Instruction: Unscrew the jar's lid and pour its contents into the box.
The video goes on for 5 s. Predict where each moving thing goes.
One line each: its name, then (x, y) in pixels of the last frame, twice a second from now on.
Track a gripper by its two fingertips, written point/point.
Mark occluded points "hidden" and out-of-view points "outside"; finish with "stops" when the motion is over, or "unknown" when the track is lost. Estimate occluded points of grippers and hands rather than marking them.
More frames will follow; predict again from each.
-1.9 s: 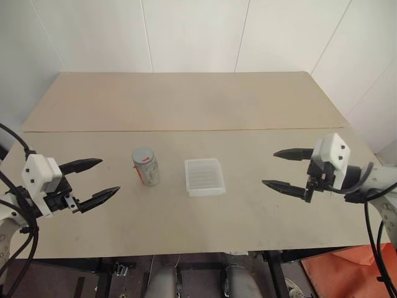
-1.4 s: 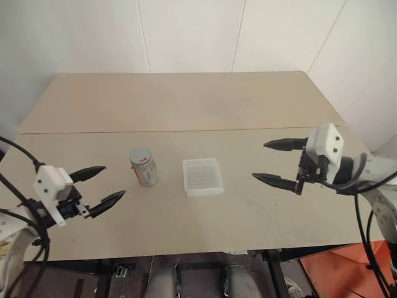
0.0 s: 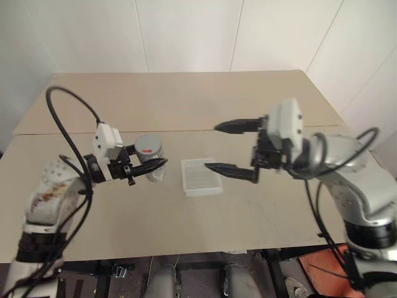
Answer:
clear jar with red stripe: (152, 161) (163, 157) (173, 154) (171, 164) (171, 156) (178, 152) (166, 151) (166, 149) (168, 148) (169, 147) (172, 149)
gray lid with red mark: (148, 145) (159, 140) (170, 136) (168, 145) (168, 137) (176, 134) (163, 133) (163, 131) (166, 130) (167, 129) (170, 130)
left gripper: (153, 145)/(167, 160) (166, 141)/(177, 159) (180, 137)/(187, 157) (183, 148)/(186, 171) (184, 141)/(185, 160) (188, 136)/(191, 156) (178, 136)/(181, 154) (178, 134)/(182, 152) (180, 133)/(184, 150) (181, 132)/(185, 150) (184, 134)/(187, 152)
right gripper: (214, 128)/(204, 165) (192, 126)/(185, 156) (171, 125)/(166, 148) (160, 131)/(173, 160) (186, 115)/(185, 146) (173, 113)/(160, 140) (197, 111)/(182, 135) (197, 110)/(182, 137) (194, 106)/(178, 132) (193, 104)/(176, 129) (170, 111)/(155, 140)

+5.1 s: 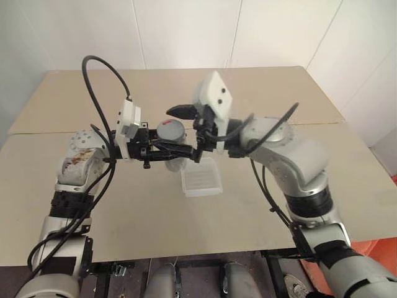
clear jar with red stripe: (173, 149) (170, 147) (168, 146) (169, 147) (169, 146) (168, 140) (176, 129) (186, 120) (193, 120) (187, 118) (192, 125)
gray lid with red mark: (171, 130) (167, 128) (165, 128) (166, 129) (176, 133) (229, 160) (241, 174) (243, 177) stops
left gripper: (185, 134)/(188, 153) (182, 132)/(185, 150) (180, 131)/(183, 149) (180, 132)/(183, 151) (180, 132)/(184, 150) (175, 126)/(184, 142) (181, 128)/(186, 119) (195, 124)/(202, 116) (203, 123)/(209, 119) (197, 122)/(201, 112) (203, 127)/(208, 125)
right gripper: (166, 112)/(151, 142) (178, 113)/(163, 141) (179, 113)/(165, 139) (168, 117)/(158, 140) (172, 124)/(162, 142) (228, 154)/(218, 164) (248, 155)/(233, 170) (234, 151)/(223, 174) (222, 154)/(214, 181) (224, 151)/(215, 177) (226, 146)/(216, 172)

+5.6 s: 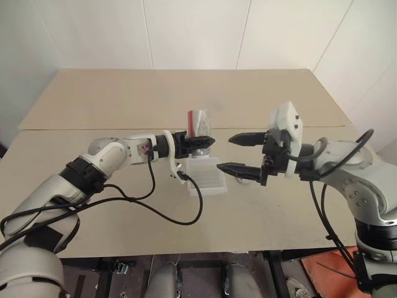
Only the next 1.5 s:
clear jar with red stripe: (199, 133) (187, 137) (170, 142) (153, 148)
left gripper: (211, 133)/(215, 141) (194, 137)/(203, 144) (170, 141)/(185, 147) (147, 146)/(168, 151)

